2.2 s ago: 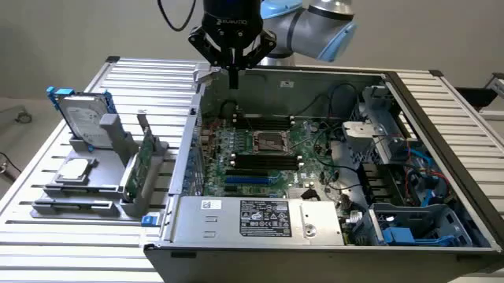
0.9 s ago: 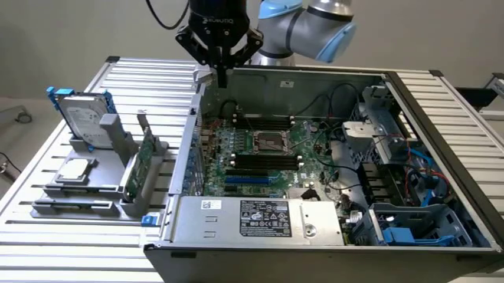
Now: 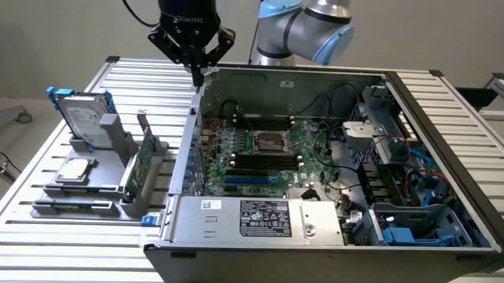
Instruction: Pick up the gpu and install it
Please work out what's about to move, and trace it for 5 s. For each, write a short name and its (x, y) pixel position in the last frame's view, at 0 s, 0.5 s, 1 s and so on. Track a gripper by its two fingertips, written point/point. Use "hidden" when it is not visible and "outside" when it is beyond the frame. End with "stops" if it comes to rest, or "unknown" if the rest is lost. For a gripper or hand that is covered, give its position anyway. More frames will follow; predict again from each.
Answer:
gripper: (198, 83)/(198, 83) (185, 83)/(185, 83) (173, 84)/(172, 84) (160, 84)/(160, 84) (148, 85)/(147, 85) (135, 85)/(135, 85) (127, 86)/(127, 86) (127, 87)/(126, 87) (125, 91)/(124, 91) (122, 96)/(122, 96) (121, 98)/(121, 98)

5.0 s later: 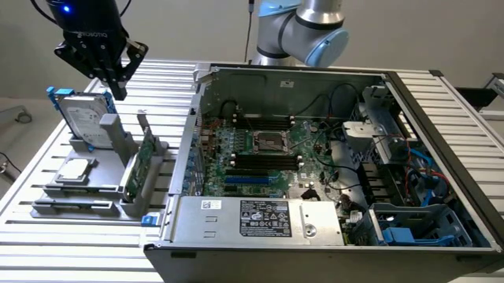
gripper: (121, 98)/(121, 98) (121, 98)/(121, 98) (122, 98)/(121, 98) (124, 98)/(118, 98) (131, 101)/(114, 100) (133, 105)/(114, 105) (134, 110)/(116, 109) (136, 114)/(117, 113) (137, 118)/(119, 118) (138, 123)/(120, 122) (139, 127)/(121, 127)

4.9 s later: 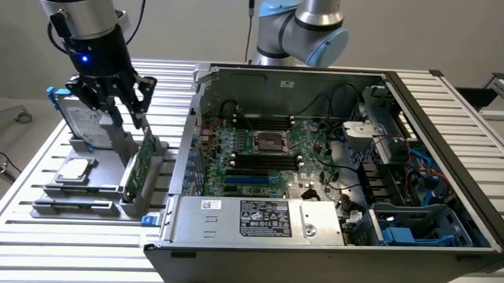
gripper: (139, 126)/(121, 126) (139, 131)/(122, 130) (139, 136)/(121, 135) (138, 141)/(121, 141) (138, 147)/(121, 147) (138, 153)/(121, 152) (139, 156)/(122, 156) (141, 159)/(124, 159) stops

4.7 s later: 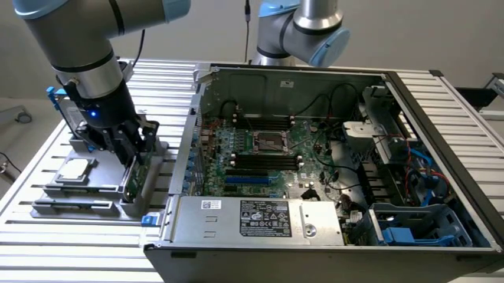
green graphics card: (139, 164) (139, 164) (139, 164) (139, 164) (139, 164) (138, 162) (135, 158) (131, 152) (128, 146) (129, 139) (132, 131)
gripper: (143, 162)/(127, 161) (143, 162)/(127, 162) (139, 162)/(131, 162) (139, 162)/(131, 162) (139, 162)/(131, 162) (138, 159)/(129, 159) (136, 153)/(127, 153) (133, 145)/(123, 145) (130, 137)/(120, 137) (130, 128)/(120, 128) (135, 118)/(125, 118)

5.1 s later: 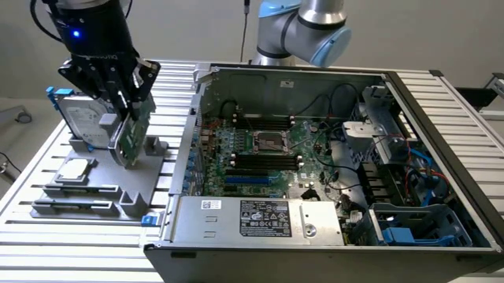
green graphics card: (133, 129) (140, 120) (147, 112) (157, 106) (171, 102) (185, 103) (201, 106) (217, 110) (232, 113) (247, 116) (261, 118)
gripper: (136, 116)/(126, 116) (142, 106)/(131, 105) (150, 95)/(138, 94) (162, 87)/(150, 86) (177, 85)/(165, 85) (193, 86)/(181, 85) (208, 90)/(197, 89) (224, 95)/(213, 94) (238, 99)/(228, 99) (253, 103)/(242, 103) (266, 106)/(256, 106)

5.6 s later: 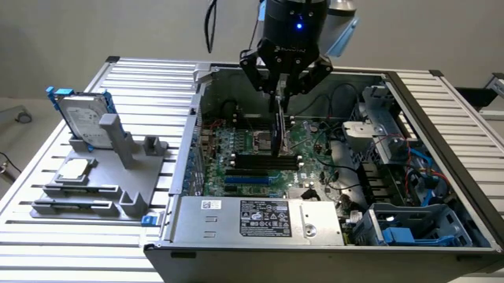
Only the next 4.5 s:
green graphics card: (279, 121) (282, 121) (285, 122) (288, 122) (290, 122) (291, 122) (292, 123) stops
gripper: (281, 108)/(272, 108) (291, 109)/(282, 109) stops

